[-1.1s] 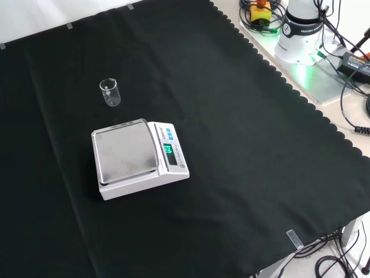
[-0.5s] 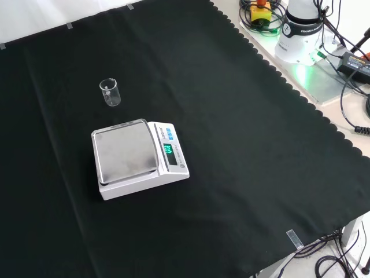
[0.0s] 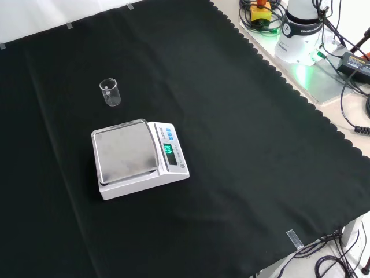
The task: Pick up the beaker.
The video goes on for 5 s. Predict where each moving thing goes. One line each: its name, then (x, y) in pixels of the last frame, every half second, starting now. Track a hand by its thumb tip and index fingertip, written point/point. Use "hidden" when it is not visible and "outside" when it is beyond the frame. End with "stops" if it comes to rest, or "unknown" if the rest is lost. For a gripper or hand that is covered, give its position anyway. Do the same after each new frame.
white five-fingered robot hand: outside outside outside (140, 16)/(99, 0) (136, 27)/(94, 12) (130, 40)/(88, 28) (124, 54)/(82, 43) (121, 69)/(79, 61) (124, 79)/(84, 74) (128, 85)/(89, 80) (127, 90)/(88, 86)

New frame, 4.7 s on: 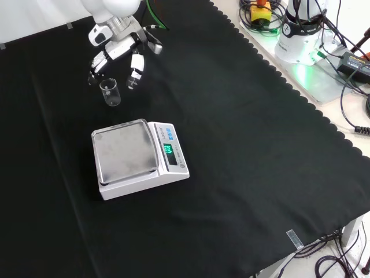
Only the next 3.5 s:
clear glass beaker: (110, 92) (110, 92) (110, 92) (111, 92) (112, 91) (118, 70) (125, 44) (132, 18)
white five-fingered robot hand: (129, 87)/(91, 83) (125, 92)/(87, 88) (123, 93)/(86, 90) (120, 93)/(95, 89) (122, 94)/(100, 87) (128, 73)/(105, 66) (134, 46)/(110, 41) (141, 20)/(115, 16)

